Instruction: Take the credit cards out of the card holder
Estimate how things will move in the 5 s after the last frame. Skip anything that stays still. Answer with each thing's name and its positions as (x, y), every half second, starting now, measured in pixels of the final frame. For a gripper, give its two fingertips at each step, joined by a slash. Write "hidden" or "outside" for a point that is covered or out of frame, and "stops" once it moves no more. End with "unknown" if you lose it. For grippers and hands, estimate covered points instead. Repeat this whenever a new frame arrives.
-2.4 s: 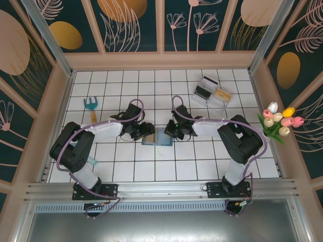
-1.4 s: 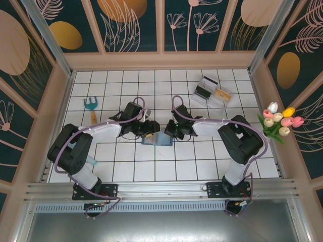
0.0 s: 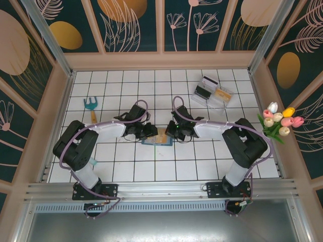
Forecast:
orange credit card: (161, 135) (161, 135) (161, 135) (160, 135) (158, 135) (157, 135) (157, 135) (155, 134) (144, 122) (153, 99) (160, 95)
robot's left gripper: (155, 135)/(158, 134) (155, 137)/(159, 135) (157, 136)/(159, 135) (156, 135)/(157, 135) (153, 134)/(154, 134) (153, 134)/(154, 134) (154, 135)/(156, 134) (153, 133)/(153, 133) (142, 122)/(142, 122) (150, 101)/(150, 101) (153, 94)/(153, 94)
robot's right gripper: (166, 133)/(166, 133) (166, 134)/(166, 134) (166, 134)/(166, 134) (166, 134)/(166, 134) (165, 133)/(166, 133) (160, 131)/(161, 131) (160, 133)/(160, 133) (160, 133)/(161, 133) (157, 120)/(161, 122) (159, 105)/(163, 109) (162, 96)/(162, 98)

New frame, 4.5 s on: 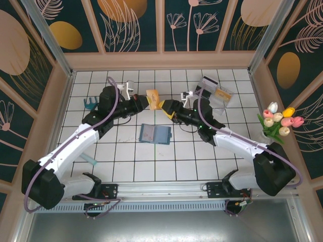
orange credit card: (153, 99) (160, 95) (167, 90) (174, 85) (200, 86) (213, 88) (220, 93) stops
robot's left gripper: (150, 101)/(151, 101) (153, 94)/(153, 94) (153, 94)/(153, 94) (144, 102)/(149, 94) (130, 107)/(142, 98) (132, 106)/(144, 99) (131, 110)/(143, 103) (134, 112)/(145, 105) (135, 113)/(146, 105) (137, 115)/(147, 107) (137, 115)/(147, 107)
robot's right gripper: (159, 105)/(163, 109) (162, 96)/(162, 98) (161, 94)/(161, 94) (177, 86)/(177, 86) (207, 89)/(207, 89) (214, 88)/(214, 88) (222, 92)/(222, 92) (223, 93)/(223, 93) stops

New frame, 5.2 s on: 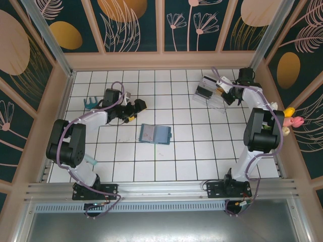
robot's left gripper: (137, 115)/(147, 107) (138, 116)/(147, 107) (138, 117)/(148, 108) (138, 117)/(148, 109) (138, 117)/(148, 109) (136, 117)/(146, 109) (131, 124)/(142, 117) (129, 130)/(141, 122) (140, 134)/(145, 131) (143, 134)/(147, 131) (143, 135)/(147, 132)
robot's right gripper: (223, 94)/(223, 94) (220, 95)/(220, 95) (221, 93)/(221, 93) (220, 97)/(223, 94) (223, 91)/(226, 87) (208, 93)/(212, 90) (157, 117)/(162, 115) (153, 130)/(160, 131) (156, 132)/(163, 133) stops

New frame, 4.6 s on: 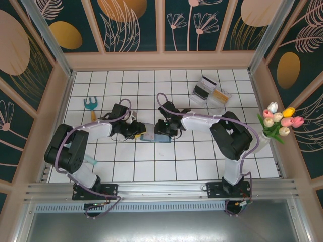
robot's left gripper: (143, 134)/(147, 131) (143, 135)/(147, 132) (144, 134)/(148, 132) (143, 133)/(147, 130) (144, 132)/(148, 130) (143, 133)/(148, 130) (145, 133)/(148, 131) (144, 133)/(147, 131) (145, 133)/(147, 132) (147, 131)/(149, 130) (149, 130)/(152, 129)

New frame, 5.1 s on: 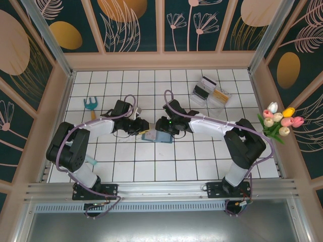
robot's left gripper: (148, 130)/(151, 128) (145, 130)/(147, 129) (147, 132)/(149, 131) (152, 129)/(153, 128) (154, 128)/(155, 127) (152, 129)/(154, 128) (143, 127)/(145, 126) (146, 132)/(148, 130) (146, 133)/(147, 132) (147, 132)/(147, 132) (152, 130)/(153, 130)

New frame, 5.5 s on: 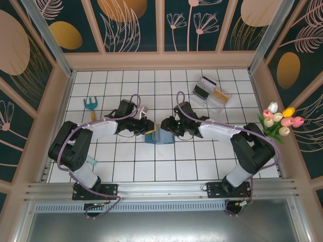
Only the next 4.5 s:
robot's left gripper: (156, 130)/(157, 129) (156, 127)/(158, 127) (139, 132)/(143, 129) (143, 135)/(146, 133) (148, 133)/(148, 133) (154, 130)/(154, 130) stops
robot's right gripper: (160, 126)/(165, 129) (160, 128)/(165, 130) (155, 130)/(161, 132) (156, 132)/(161, 134) (155, 132)/(161, 134) (156, 129)/(163, 131) (155, 129)/(161, 131) (156, 132)/(161, 135) (157, 131)/(162, 134) (153, 135)/(161, 136)

